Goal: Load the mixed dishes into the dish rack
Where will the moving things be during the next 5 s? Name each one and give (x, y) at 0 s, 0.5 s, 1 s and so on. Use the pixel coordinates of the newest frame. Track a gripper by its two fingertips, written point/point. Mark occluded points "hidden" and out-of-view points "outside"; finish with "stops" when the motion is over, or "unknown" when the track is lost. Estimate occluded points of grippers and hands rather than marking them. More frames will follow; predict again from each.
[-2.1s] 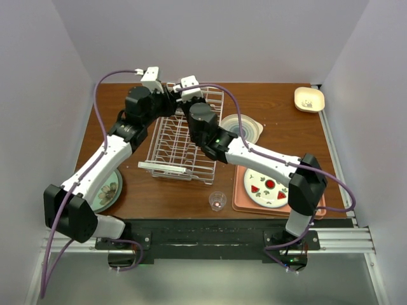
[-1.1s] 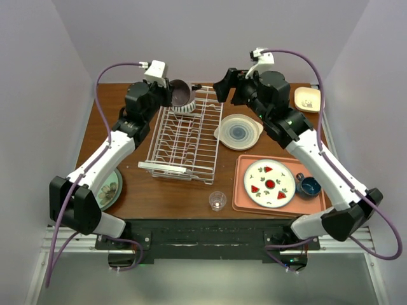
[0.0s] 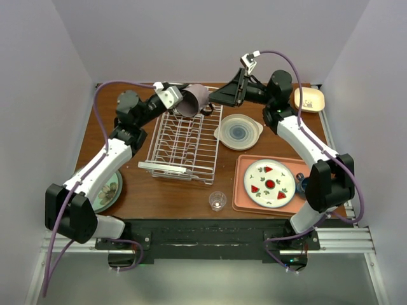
mauve mug with black handle: (193, 100) (193, 100) (194, 99) (192, 100) (191, 100) (191, 98) (191, 94) (191, 88) (202, 81) (205, 89) (207, 94)
robot's left gripper: (189, 85)/(191, 87) (189, 85)/(190, 88) (190, 83)/(191, 85) (190, 84)/(192, 87) (190, 84)/(191, 87) (189, 83)/(191, 86) (189, 79)/(191, 82) (184, 73)/(196, 91) (165, 73)/(186, 91) (145, 86)/(168, 92) (151, 114)/(170, 116)
robot's right gripper: (208, 96)/(209, 99) (206, 106)/(210, 109) (206, 107)/(207, 111) (203, 108)/(199, 116) (199, 111)/(194, 118) (198, 109)/(194, 115) (195, 109)/(194, 111) (194, 105)/(193, 106) (205, 93)/(205, 94) (212, 101)/(214, 101) (207, 107)/(210, 107)

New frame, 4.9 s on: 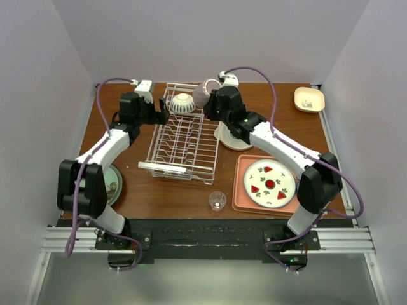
mauve mug with black handle: (207, 93) (208, 97) (210, 100) hidden hidden hidden hidden hidden hidden hidden (211, 102)
robot's left gripper: (150, 111)/(169, 114) (159, 130)/(174, 132) (159, 131)/(169, 131) (159, 131)/(169, 131) (158, 131)/(168, 131) (158, 132)/(168, 131) (157, 130)/(172, 129) (154, 118)/(172, 117) (151, 113)/(170, 112) stops
robot's right gripper: (207, 107)/(209, 108) (209, 110)/(212, 111) (211, 114)/(214, 114) (209, 121)/(212, 121) (210, 118)/(213, 118) (210, 120)/(212, 121) (210, 118)/(212, 118) (210, 115)/(214, 115) (202, 114)/(217, 114) (205, 107)/(226, 108) (215, 122)/(225, 122)

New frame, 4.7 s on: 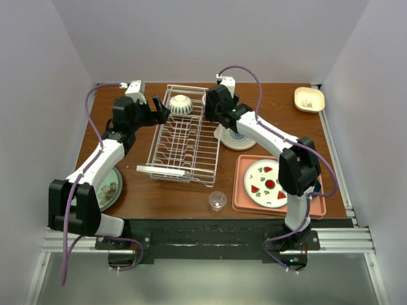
mauve mug with black handle: (211, 102) (211, 102) (205, 99) (201, 98) stops
white striped bowl: (181, 105) (181, 105) (174, 103) (170, 103) stops
small clear glass: (218, 201) (218, 201) (218, 201) (218, 201) (218, 201) (218, 201) (218, 201) (218, 200) (221, 189) (222, 155) (208, 124)
robot's left gripper: (150, 112)/(169, 111) (150, 111)/(169, 110) (148, 111)/(168, 110) (147, 111)/(167, 111) (140, 108)/(161, 107) (133, 108)/(155, 106) (129, 107)/(150, 105) (130, 109)/(151, 107) (133, 110)/(154, 108) (139, 111)/(160, 110) (159, 110)/(175, 114)
robot's right gripper: (211, 112)/(228, 113) (218, 124)/(222, 124) (217, 119)/(217, 119) (211, 119)/(219, 119) (226, 118)/(245, 119) (229, 181)/(241, 178) (219, 186)/(229, 181) (217, 198)/(224, 194) (222, 189)/(223, 189) (233, 150)/(234, 150) (214, 119)/(215, 119)

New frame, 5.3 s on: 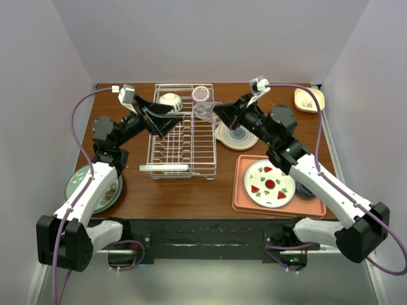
small clear glass: (207, 112) (193, 123) (191, 125) (189, 126) (189, 124) (189, 113) hidden hidden hidden hidden hidden
robot's left gripper: (172, 107)/(182, 117) (184, 117)/(185, 132) (185, 121)/(184, 136) (185, 122)/(184, 131) (185, 120)/(185, 129) (182, 110)/(186, 116) (185, 99)/(194, 103) (193, 116)/(203, 120) (196, 114)/(206, 119) stops
robot's right gripper: (213, 107)/(213, 107) (196, 116)/(197, 115) (192, 118)/(192, 118) (190, 120)/(190, 120) (189, 118)/(191, 114) (206, 110)/(216, 107) (230, 109)/(244, 113) (238, 112)/(254, 117) stops

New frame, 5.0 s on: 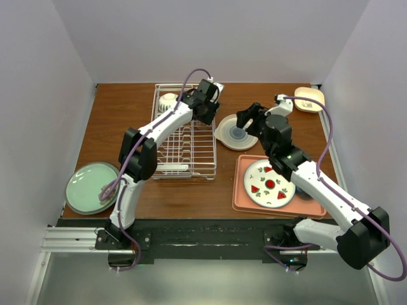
cream plate with blue rings: (238, 132) (238, 132) (238, 132) (238, 132) (238, 132) (236, 130) (237, 128) (243, 120) (248, 112) (242, 110) (234, 114)
robot's left gripper: (198, 116)/(208, 121) (195, 114)/(211, 122) (190, 107)/(209, 116) (167, 116)/(189, 120) (149, 111)/(173, 111) (143, 104)/(167, 101) (157, 96)/(181, 96) (191, 97)/(210, 103) (207, 97)/(224, 104) (217, 95)/(232, 102) (223, 100)/(228, 102)
robot's right gripper: (239, 112)/(254, 118) (239, 112)/(254, 118) (243, 117)/(259, 123) (258, 128)/(273, 136) (252, 139)/(262, 144) (256, 138)/(256, 138) (256, 133)/(256, 133) (265, 124)/(265, 124) (270, 118)/(271, 118) (264, 115)/(265, 115) (256, 114)/(256, 114)

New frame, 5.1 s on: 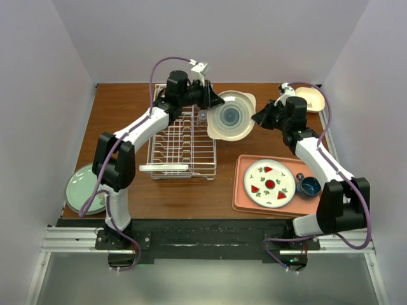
cream plate with blue rings: (231, 116) (225, 115) (217, 116) (199, 111) (183, 105) (183, 103) (184, 104) (185, 107) (188, 110) (190, 100) (189, 77)
robot's left gripper: (223, 100)/(224, 101) (216, 101)/(219, 102) (207, 98)/(210, 100) (185, 96)/(189, 97) (163, 96)/(167, 95) (162, 96)/(166, 94) (162, 97)/(166, 95) (165, 97)/(169, 96) (157, 88)/(176, 82) (146, 82)/(168, 74) (127, 105)/(150, 98)
robot's right gripper: (253, 116)/(254, 116) (249, 115)/(249, 115) (241, 103)/(249, 104) (232, 94)/(249, 93) (189, 114)/(207, 101) (171, 132)/(183, 118) (168, 125)/(177, 117) (174, 121)/(177, 118) (177, 122)/(180, 119) (185, 113)/(188, 111) (184, 87)/(187, 83)

